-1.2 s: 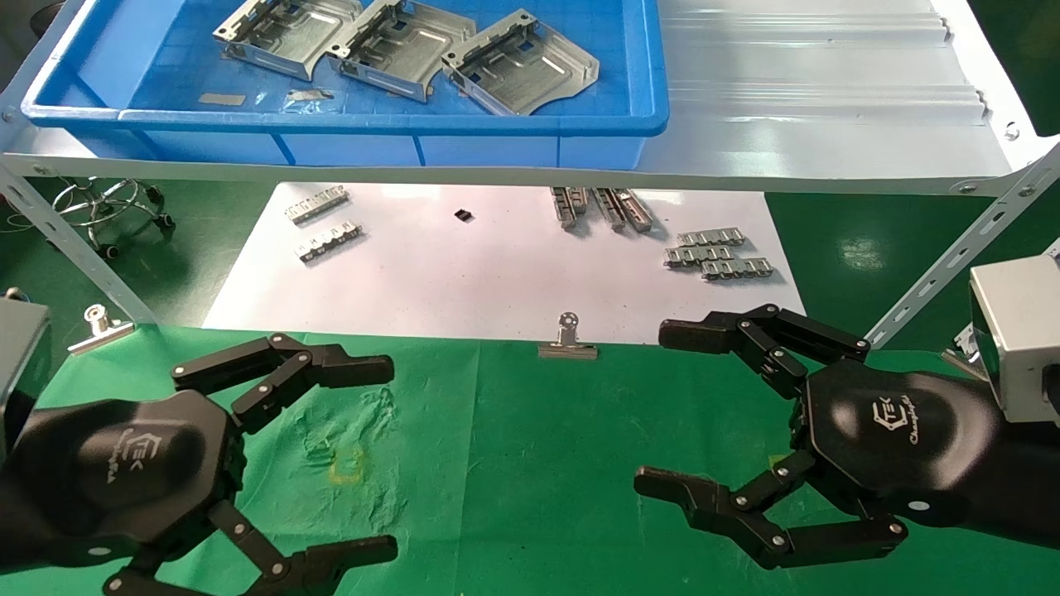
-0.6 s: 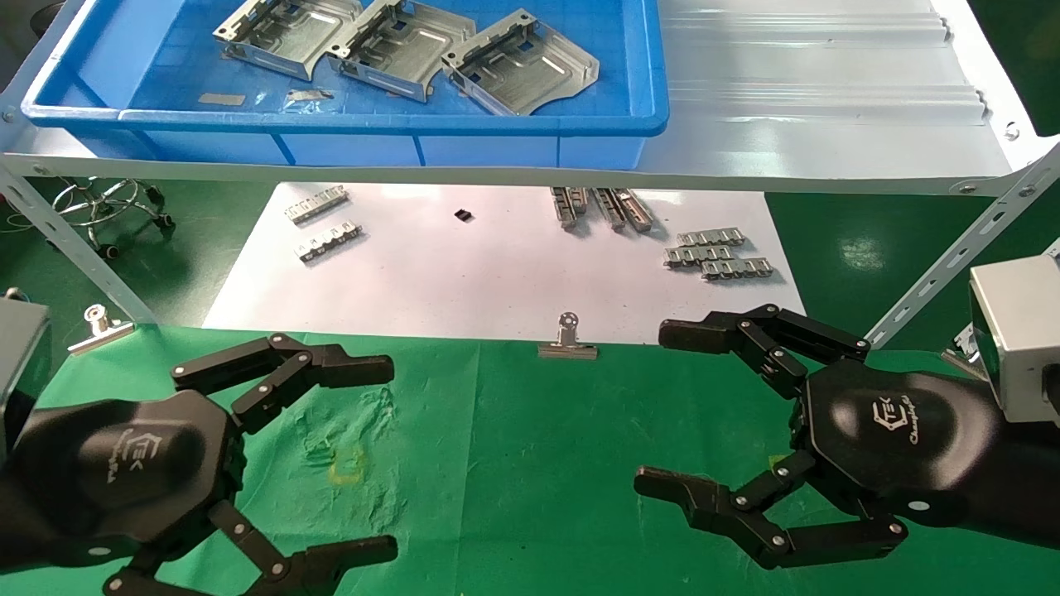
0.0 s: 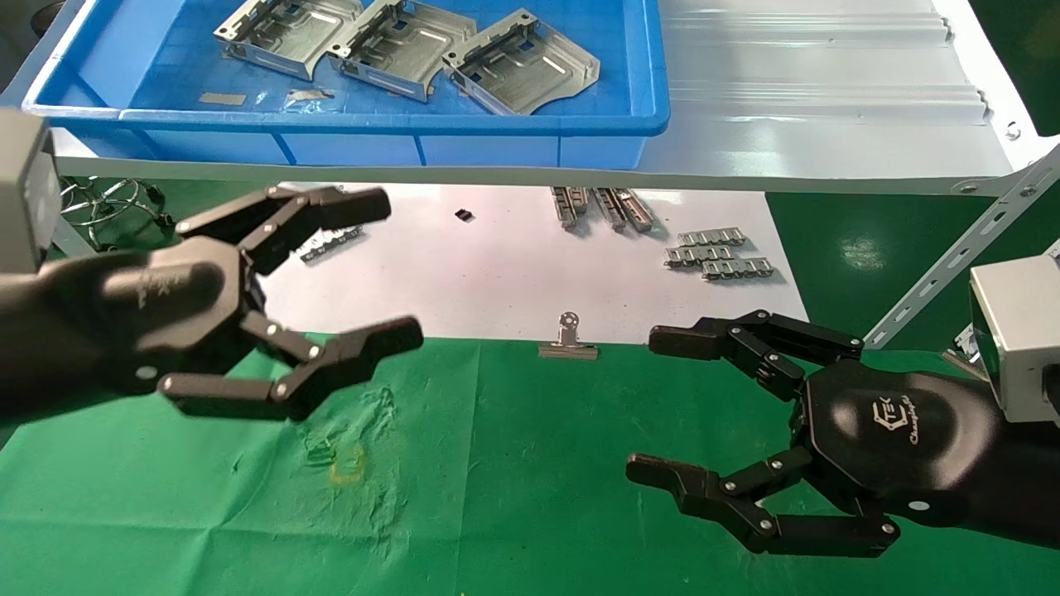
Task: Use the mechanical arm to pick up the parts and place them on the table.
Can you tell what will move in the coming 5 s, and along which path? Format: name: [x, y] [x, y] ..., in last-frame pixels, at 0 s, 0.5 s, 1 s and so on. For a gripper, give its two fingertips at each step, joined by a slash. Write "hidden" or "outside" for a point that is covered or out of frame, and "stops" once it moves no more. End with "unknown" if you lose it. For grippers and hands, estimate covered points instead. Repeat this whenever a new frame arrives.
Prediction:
stamped metal bracket: [293, 30] [293, 30] [293, 30] [293, 30] [294, 29] [295, 28] [297, 24] [298, 1] [341, 113] [323, 330] [328, 491]
robot's left gripper: [393, 331]/[370, 226] [404, 123]/[358, 62] [327, 30]/outside [293, 19]/outside [286, 31]/outside [270, 32]/[232, 12] [252, 3]/outside outside [292, 95]/[285, 82] [293, 312]/[291, 300] [314, 452]/[316, 440]
robot's right gripper: [589, 472]/[607, 346] [578, 443]/[591, 363] [575, 412]/[579, 388] [575, 403]/[577, 396] stops

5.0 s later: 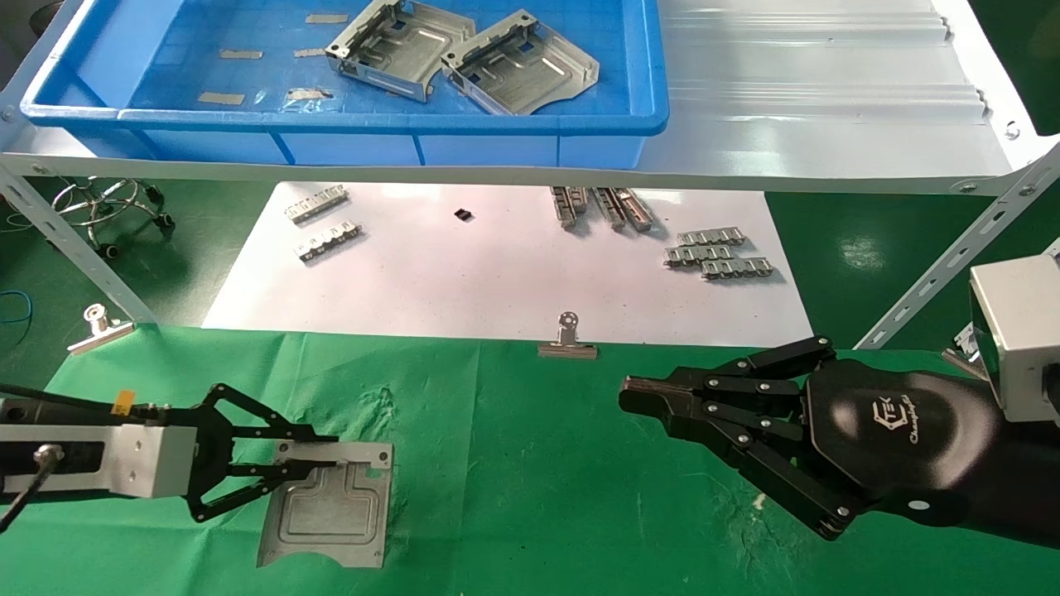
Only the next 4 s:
stamped metal bracket: [328, 502] [339, 489] [337, 480] stops
robot's left gripper: [317, 455]/[318, 443] [327, 456]/[329, 445] [324, 450]/[327, 437] [329, 428]/[329, 393] [342, 428]/[336, 360] [351, 436]/[341, 346] [357, 468]/[350, 358] [356, 556]/[362, 408] [355, 573]/[364, 418]
robot's right gripper: [575, 403]/[577, 396] [575, 403]/[577, 396] [575, 403]/[577, 396] [575, 403]/[577, 396] [575, 410]/[578, 390] [577, 438]/[588, 367] [587, 468]/[605, 348] [594, 480]/[613, 341] [595, 481]/[614, 340]

